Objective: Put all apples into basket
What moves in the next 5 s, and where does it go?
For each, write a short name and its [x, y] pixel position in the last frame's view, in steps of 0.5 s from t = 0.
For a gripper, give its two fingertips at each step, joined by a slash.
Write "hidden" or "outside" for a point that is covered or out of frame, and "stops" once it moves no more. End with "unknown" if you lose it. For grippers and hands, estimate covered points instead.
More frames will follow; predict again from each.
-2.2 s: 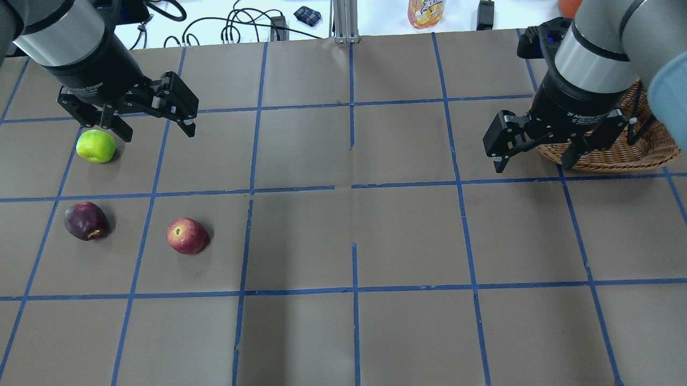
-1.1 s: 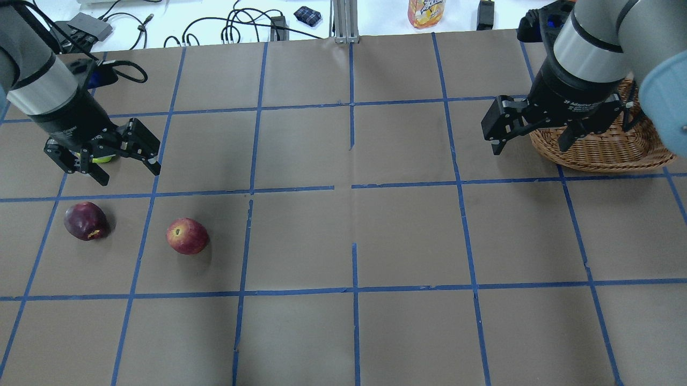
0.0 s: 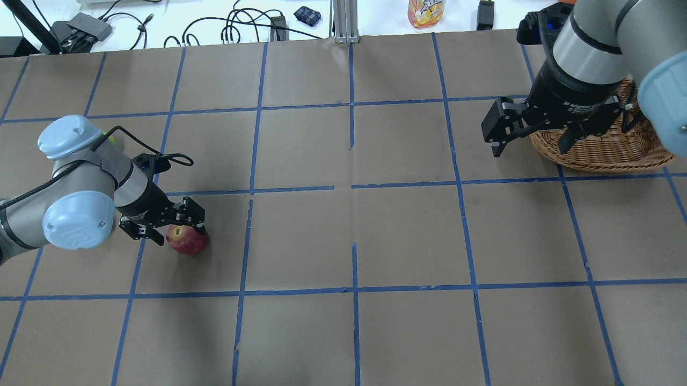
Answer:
red apple: [187, 236] [187, 232] [253, 200] [309, 173] [323, 169] [336, 164] [342, 162] stops
robot's left gripper: [165, 241]/[202, 232] [173, 241]/[203, 233] [219, 195]/[250, 183] [309, 178]/[336, 161] [335, 177]/[360, 157] [326, 154]/[357, 129] [247, 121]/[282, 102] [110, 139]/[150, 133] [30, 187]/[71, 182] [37, 219]/[75, 209] [57, 216]/[91, 201]
robot's right gripper: [497, 152]/[558, 149] [497, 153]/[558, 150] [497, 153]/[558, 150] [497, 153]/[558, 149] [495, 151]/[556, 148] [487, 142]/[544, 140] [438, 121]/[490, 122] [371, 115]/[417, 122] [342, 130]/[381, 139] [329, 144]/[366, 153] [323, 154]/[359, 163]

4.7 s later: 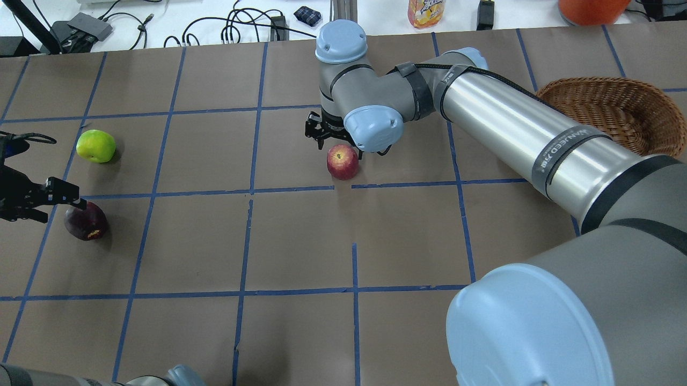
red apple: [342, 162] [342, 162] [343, 156] [373, 133] [463, 101] [563, 94] [626, 98] [646, 109] [642, 116] stops
dark purple apple: [86, 221] [86, 221] [84, 222] [93, 214] [151, 185] [266, 163] [334, 158] hidden hidden [330, 125] [326, 126]
robot's left gripper: [48, 219]/[84, 206] [63, 221]/[96, 204] [66, 229]/[100, 212] [67, 221]/[98, 210] [139, 183]/[172, 173] [263, 147]/[295, 135] [323, 159]/[354, 148] [333, 167]/[370, 155] [326, 154]/[364, 146] [264, 119]/[304, 112] [150, 113]/[194, 111]
robot's right gripper: [324, 148]/[361, 157] [324, 159]/[358, 168] [326, 162]/[353, 169] [350, 130]/[380, 138] [448, 99]/[484, 105] [558, 93]/[595, 92] [619, 102]/[653, 97] [632, 114]/[663, 109] [631, 117]/[670, 112] [615, 104]/[656, 99] [515, 83]/[560, 79]

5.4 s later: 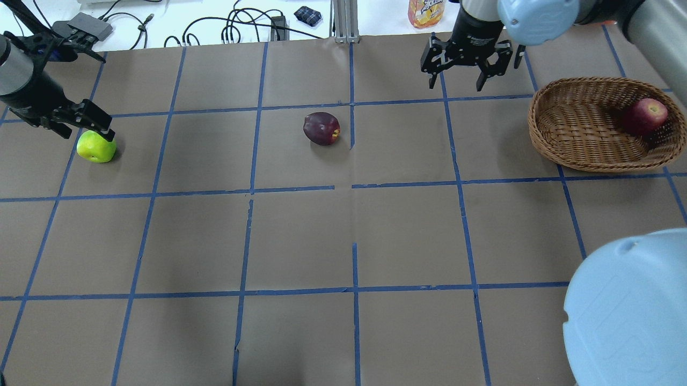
dark purple apple: [322, 128] [322, 128] [322, 128] [322, 128] [322, 128] [321, 129] [322, 130] [356, 114] [390, 98] [484, 95] [587, 95]
green apple: [96, 146] [96, 146] [96, 146] [96, 146] [96, 146] [96, 146] [96, 146] [113, 138] [130, 131] [206, 143] [291, 158]
robot's left gripper: [71, 135]/[112, 137] [40, 143]/[75, 150] [29, 145]/[63, 152] [55, 147]/[84, 151] [69, 146]/[97, 148] [69, 141]/[98, 140] [81, 146]/[109, 143] [85, 138]/[112, 136] [108, 126]/[135, 122] [200, 129]/[231, 121] [285, 149]/[319, 142]
robot's right gripper: [432, 86]/[476, 88] [368, 111]/[407, 107] [340, 127]/[375, 114] [315, 143]/[344, 125] [306, 143]/[332, 122] [310, 138]/[334, 116] [311, 143]/[334, 122] [314, 141]/[335, 123] [362, 113]/[387, 98] [502, 76]/[534, 70] [590, 85]/[625, 84]

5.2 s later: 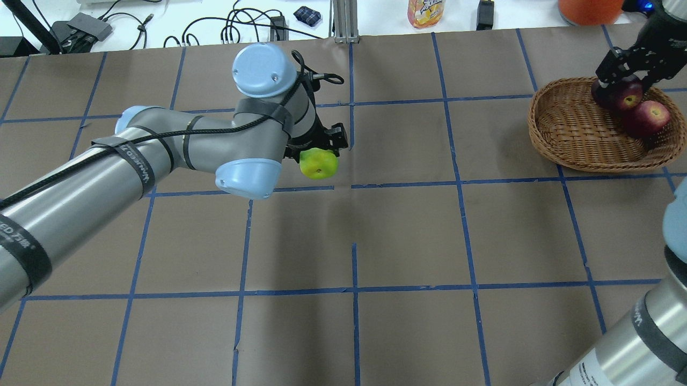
dark purple apple: [619, 95] [627, 113] [620, 119] [630, 144] [630, 144] [630, 144] hidden [630, 144] stops
green apple: [318, 163] [337, 180] [346, 182] [340, 180] [340, 180] [340, 180] [340, 180] [340, 180] [340, 180] [341, 180] [375, 163]
robot's left gripper: [301, 159]/[335, 153] [319, 174]/[353, 169] [326, 177]/[363, 172] [281, 153]/[322, 148] [191, 142]/[247, 136] [120, 143]/[180, 135] [98, 150]/[160, 142] [98, 150]/[160, 142] [100, 155]/[161, 147] [100, 156]/[162, 148] [109, 155]/[169, 145]
robot's right gripper: [603, 95]/[638, 94] [613, 111]/[645, 109] [605, 118]/[637, 117] [605, 110]/[644, 110] [536, 90]/[577, 88] [423, 110]/[465, 109] [356, 148]/[397, 146] [330, 162]/[369, 160] [321, 174]/[359, 171] [323, 182]/[360, 178] [327, 171]/[360, 168]

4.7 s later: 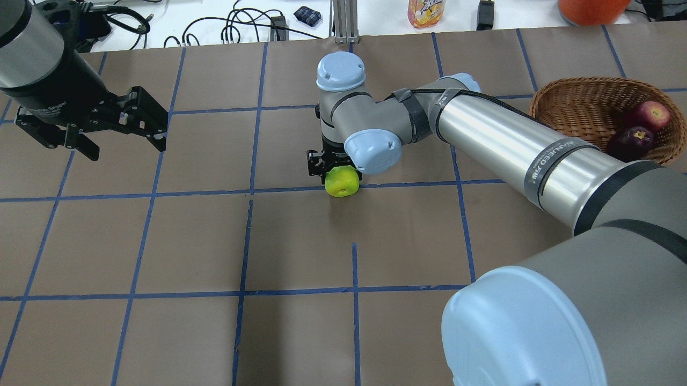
green apple: [341, 180] [409, 146] [476, 112] [526, 110] [572, 115] [577, 124] [580, 132] [581, 137] stops
robot's left gripper: [102, 156]/[163, 147] [110, 153]/[170, 143] [110, 155]/[171, 144] [108, 157]/[169, 146] [105, 162]/[167, 152] [98, 172]/[161, 163] [102, 174]/[164, 165] [106, 164]/[165, 155] [114, 149]/[171, 140] [113, 157]/[171, 148] [108, 155]/[166, 145]
robot's right gripper: [325, 181]/[360, 178] [339, 152]/[374, 150] [449, 109]/[487, 109] [533, 102]/[571, 99] [556, 115]/[593, 111] [564, 127]/[599, 123] [577, 122]/[618, 117] [588, 110]/[637, 109] [557, 112]/[614, 115] [503, 136]/[562, 136] [497, 141]/[559, 140]

